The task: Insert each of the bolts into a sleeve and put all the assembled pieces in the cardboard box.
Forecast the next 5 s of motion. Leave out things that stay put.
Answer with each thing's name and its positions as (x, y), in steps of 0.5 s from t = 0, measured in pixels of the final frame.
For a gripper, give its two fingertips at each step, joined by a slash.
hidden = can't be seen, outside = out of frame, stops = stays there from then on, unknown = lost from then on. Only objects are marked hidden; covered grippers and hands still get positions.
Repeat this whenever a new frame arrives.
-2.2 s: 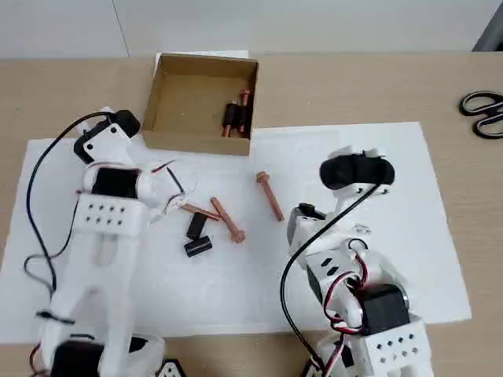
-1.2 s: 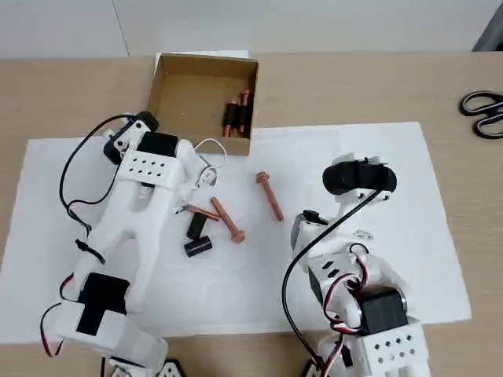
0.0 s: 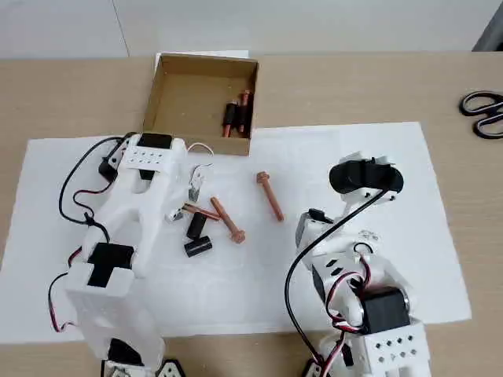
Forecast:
copper bolt: (197, 210) (193, 217) (202, 194) (212, 174) (207, 159) (225, 165) (207, 159) (197, 144) (201, 134) (225, 132) (248, 148)
black sleeve: (320, 216) (320, 216) (320, 216) (304, 210) (292, 183) (281, 184) (281, 186) (280, 185) (276, 186) (265, 190) (263, 190)
black sleeve: (196, 226) (175, 232) (178, 232) (178, 232) (178, 232) (178, 232) (178, 232) (178, 232) (178, 232) hidden hidden
black sleeve: (198, 247) (202, 257) stops
left gripper: (171, 219)/(193, 199) (178, 214)/(185, 207) (186, 192)/(194, 185) (195, 168)/(205, 160) (194, 149)/(204, 143) (215, 152)/(226, 147) (190, 135)/(203, 127) (178, 126)/(194, 120) (182, 120)/(201, 116) (212, 118)/(230, 116) (240, 133)/(259, 134)
right gripper: (306, 214)/(324, 212) (306, 214)/(324, 212) (306, 214)/(324, 212) (290, 209)/(308, 205) (280, 184)/(298, 175) (270, 181)/(289, 171) (268, 185)/(288, 174) (268, 183)/(288, 172) (264, 184)/(283, 173) (255, 189)/(272, 177) (253, 189)/(271, 177)

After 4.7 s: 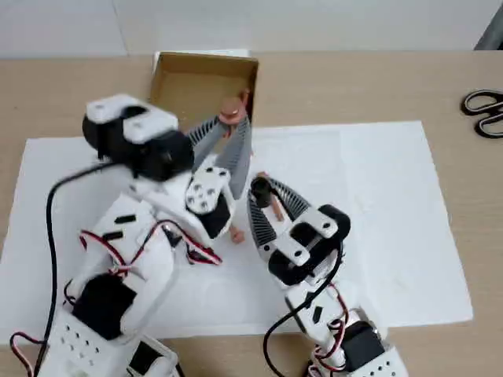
copper bolt: (234, 132) (249, 149) (249, 151) (250, 152) (253, 154) (259, 159) (263, 169) (266, 181) (267, 184) (265, 188) (266, 188)
black sleeve: (261, 192) (266, 186) (269, 183) (268, 184) stops
left gripper: (224, 118)/(242, 116) (240, 134)/(260, 136) (240, 136)/(260, 139) (241, 138)/(261, 140) (244, 140)/(264, 142) (251, 146)/(271, 149) (255, 154)/(274, 160) (257, 168)/(282, 175) (259, 170)/(281, 179) (256, 176)/(275, 184) (254, 156)/(282, 172)
right gripper: (251, 191)/(268, 178) (257, 185)/(274, 172) stops

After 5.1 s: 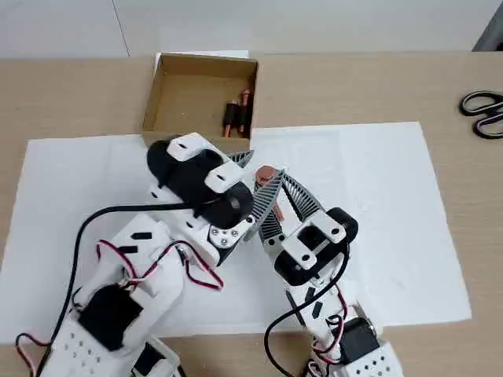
copper bolt: (266, 188) (284, 191) (298, 194) (312, 193) (307, 155) (274, 117) (239, 95) (210, 79) (202, 89) (210, 105) (216, 114)
black sleeve: (266, 187) (285, 192) (299, 196) (313, 197) (308, 160) (274, 122) (239, 97) (210, 79) (202, 89) (210, 102) hidden
left gripper: (253, 151)/(284, 170) (182, 124)/(191, 125) (154, 151)/(161, 151) (133, 171)/(138, 172) (138, 172)/(143, 172) (136, 182)/(142, 182) (120, 189)/(126, 189) stops
right gripper: (259, 183)/(277, 172) (273, 188)/(293, 176) (287, 192)/(306, 180) (300, 192)/(320, 183) (295, 157)/(315, 151) (263, 123)/(282, 116) (229, 101)/(247, 94) (201, 82)/(219, 75) (193, 91)/(211, 85) (202, 103)/(219, 99) (204, 106)/(229, 102)

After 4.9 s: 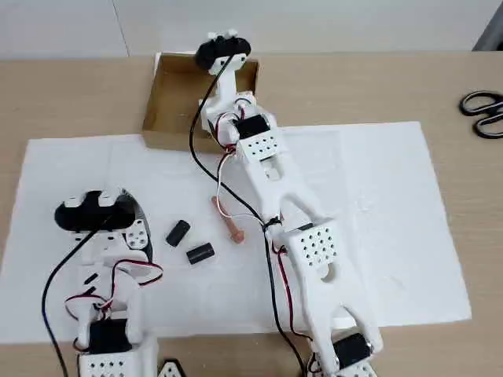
black sleeve: (178, 232) (178, 232) (178, 232) (178, 232) (178, 232) (178, 232) (178, 232) (177, 232) (180, 232) (221, 187) hidden
black sleeve: (200, 254) (200, 254) (200, 254) (200, 254) (200, 254) (200, 254) (199, 254) (196, 253) (195, 254) (205, 277) (208, 282)
left gripper: (119, 189)/(124, 189) (119, 189)/(124, 189) (121, 195)/(127, 195) (123, 208)/(129, 208) (77, 231)/(83, 231) (49, 245)/(55, 244) (48, 245)/(55, 244) (48, 246)/(54, 245) (49, 245)/(55, 245) (66, 238)/(73, 237) (78, 239)/(85, 237)
right gripper: (204, 108)/(228, 104) (208, 94)/(233, 88) (221, 116)/(245, 112) (205, 149)/(229, 141) (180, 188)/(207, 177) (166, 214)/(195, 202) (166, 223)/(195, 212) (166, 232)/(194, 221) (171, 231)/(191, 226) (211, 186)/(231, 182) (227, 172)/(247, 167)

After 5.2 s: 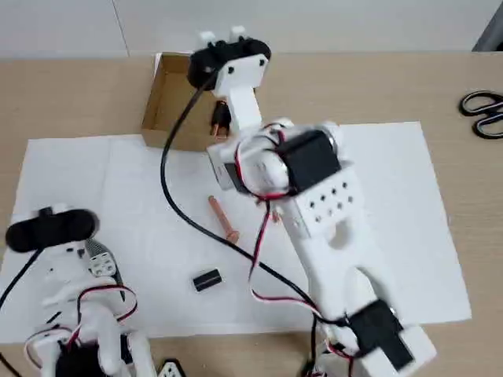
black sleeve: hidden (259, 196) (300, 203) (338, 210) (368, 208) (372, 209) (372, 210) (372, 210) (372, 210) (372, 210) (365, 210)
left gripper: (81, 240)/(89, 239) (108, 210)/(118, 209) (144, 200)/(164, 200) (185, 188)/(212, 188) (236, 183)/(268, 188) (247, 182)/(280, 188) (244, 182)/(277, 186) (243, 183)/(272, 183) (249, 187)/(274, 185) (254, 189)/(272, 186) (257, 183)/(271, 181)
right gripper: (229, 173)/(248, 167) (246, 198)/(266, 190) (286, 203)/(306, 195) (324, 206)/(344, 200) (355, 201)/(374, 200) (359, 202)/(379, 201) (358, 203)/(378, 201) (358, 203)/(378, 201) (358, 203)/(378, 201) (358, 203)/(378, 201) (351, 203)/(371, 201)

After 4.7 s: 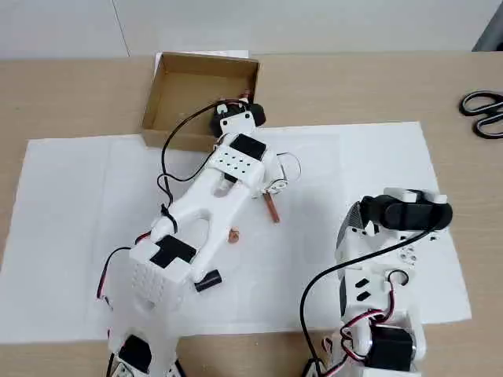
copper bolt: (266, 197) (266, 190) (266, 183) (264, 175) (255, 165) (247, 154) (235, 143) (226, 134) (234, 142) (240, 147) (244, 153)
black sleeve: (372, 210) (360, 210) (348, 210) (336, 208) (327, 202) (317, 196) (301, 187) (281, 181) (258, 188) stops
left gripper: (256, 188)/(271, 185) (257, 180)/(271, 178) (258, 172)/(270, 170) (257, 163)/(268, 161) (249, 151)/(262, 150) (241, 139)/(256, 139) (226, 127)/(244, 126) (213, 118)/(235, 118) (218, 126)/(241, 125) (221, 133)/(244, 132) (228, 139)/(250, 139)
right gripper: (358, 203)/(378, 201) (346, 204)/(366, 201) (334, 205)/(353, 200) (322, 205)/(342, 199) (312, 198)/(332, 192) (303, 192)/(323, 186) (288, 183)/(308, 176) (270, 178)/(289, 168) (246, 187)/(265, 174) stops

